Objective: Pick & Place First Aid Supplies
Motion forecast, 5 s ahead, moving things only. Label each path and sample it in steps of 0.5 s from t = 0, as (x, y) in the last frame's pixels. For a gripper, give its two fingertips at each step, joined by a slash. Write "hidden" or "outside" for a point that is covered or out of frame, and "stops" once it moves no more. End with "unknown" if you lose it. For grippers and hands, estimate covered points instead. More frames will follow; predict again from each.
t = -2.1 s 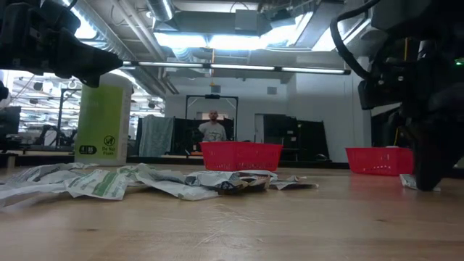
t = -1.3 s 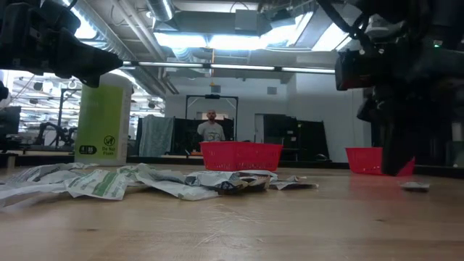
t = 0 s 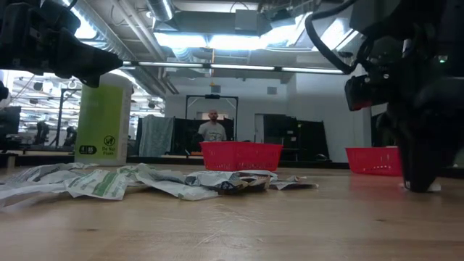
small white packet: (420, 186) (361, 172) (301, 153) (250, 125) (248, 122) hidden hidden hidden hidden hidden hidden
robot's right gripper: (413, 212)/(408, 209) (363, 197)/(363, 197) (282, 153)/(283, 153) (238, 116)/(239, 116) (241, 122)/(243, 122) (236, 121)/(242, 124) (225, 105)/(232, 112) (233, 106)/(235, 115) (243, 100)/(240, 111) (268, 138)/(263, 142) (266, 184)/(266, 176)

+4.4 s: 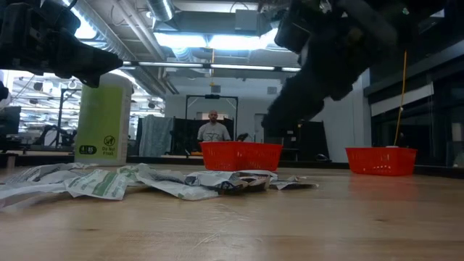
wrapped adhesive bandage: (262, 178) (262, 178) (260, 174) (253, 167) (245, 160) (237, 141) (229, 123) (231, 125) hidden hidden hidden
robot's right gripper: (264, 122)/(258, 131) (266, 183)/(265, 175) (270, 186)/(270, 182) (267, 181)/(267, 181) (246, 157)/(246, 157) (215, 109)/(215, 109) (223, 118)/(224, 118) (227, 125)/(230, 125) (222, 125)/(226, 127) (214, 123)/(216, 125) (238, 161)/(239, 161)

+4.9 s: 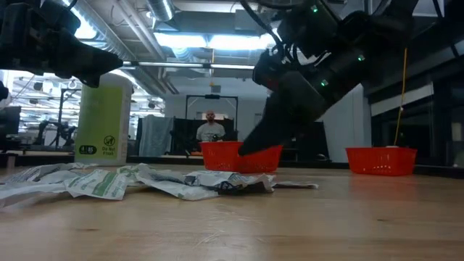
wrapped adhesive bandage: hidden hidden hidden (225, 170) (200, 156) (182, 137) (177, 120) (200, 105) (232, 113) hidden hidden
robot's right gripper: (234, 156)/(235, 156) (246, 179)/(249, 178) (237, 198)/(239, 196) (230, 190)/(230, 190) (208, 170)/(208, 170) (188, 139)/(188, 139) (178, 110)/(178, 111) (213, 110)/(214, 110) (249, 119)/(249, 119) (256, 125)/(257, 124) (263, 133)/(268, 131)

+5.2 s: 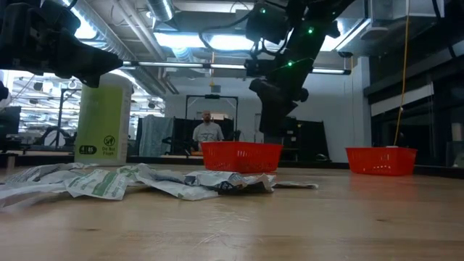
wrapped adhesive bandage: (292, 185) (292, 185) (292, 185) (292, 185) (292, 185) (291, 184) (289, 182) (299, 182) (285, 136) (257, 120) (241, 115)
wrapped adhesive bandage: (251, 179) (251, 179) (251, 179) (251, 179) (251, 179) (251, 176) (252, 172) (260, 173) (252, 181) stops
robot's right gripper: (261, 132)/(265, 130) (266, 127)/(269, 125) (291, 112)/(294, 109) (288, 139)/(290, 136) (287, 171)/(286, 169) (301, 204)/(299, 199) (303, 208)/(303, 207) (307, 187)/(307, 187) (289, 142)/(288, 142) (262, 127)/(262, 127) (248, 122)/(248, 122)

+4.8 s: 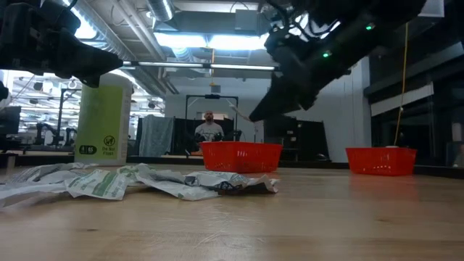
wrapped adhesive bandage: (252, 181) (252, 181) (252, 181) (252, 181) (252, 181) (252, 181) (248, 181) (246, 181) (242, 165) (238, 138) (235, 122)
robot's right gripper: (248, 120)/(249, 120) (250, 125)/(251, 125) (247, 126)/(252, 127) (242, 123)/(247, 125) (253, 151)/(251, 151) (254, 176)/(251, 175) (262, 197)/(261, 194) (260, 195)/(260, 195) (263, 187)/(263, 187) (266, 141)/(266, 141) (238, 120)/(238, 120)

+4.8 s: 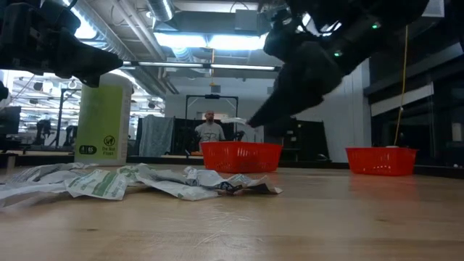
black and white packet: (248, 185) (248, 185) (248, 185) (248, 185) (248, 185) (248, 185) (247, 184) (245, 184) (243, 183) (252, 151) (270, 98)
robot's right gripper: (246, 126)/(246, 126) (240, 123)/(241, 123) (244, 125)/(244, 125) (242, 125)/(246, 126) (237, 123)/(242, 125) (229, 103)/(232, 106) (246, 84)/(241, 91) (234, 121)/(230, 124) (235, 172)/(232, 170) (234, 188)/(233, 188) (233, 144)/(232, 145)

